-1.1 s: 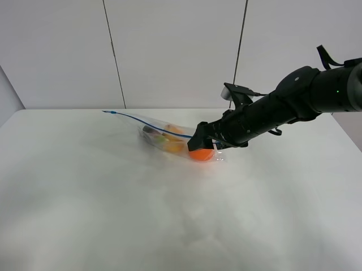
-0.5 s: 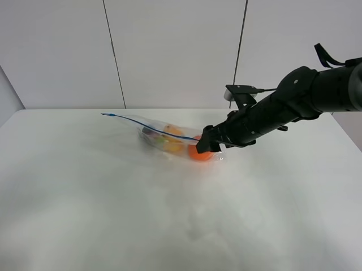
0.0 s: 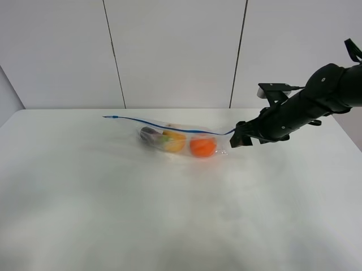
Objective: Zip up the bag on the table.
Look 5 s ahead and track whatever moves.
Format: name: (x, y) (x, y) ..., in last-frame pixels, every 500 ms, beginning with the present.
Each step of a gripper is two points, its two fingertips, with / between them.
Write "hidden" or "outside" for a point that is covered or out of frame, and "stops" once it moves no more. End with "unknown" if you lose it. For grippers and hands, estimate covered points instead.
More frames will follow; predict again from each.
black robot gripper: (232, 147)/(244, 145) (258, 152)/(268, 150) (270, 151)/(279, 148) (288, 140)/(298, 137) (317, 119)/(327, 116) (341, 102)/(352, 100) outside outside outside outside outside

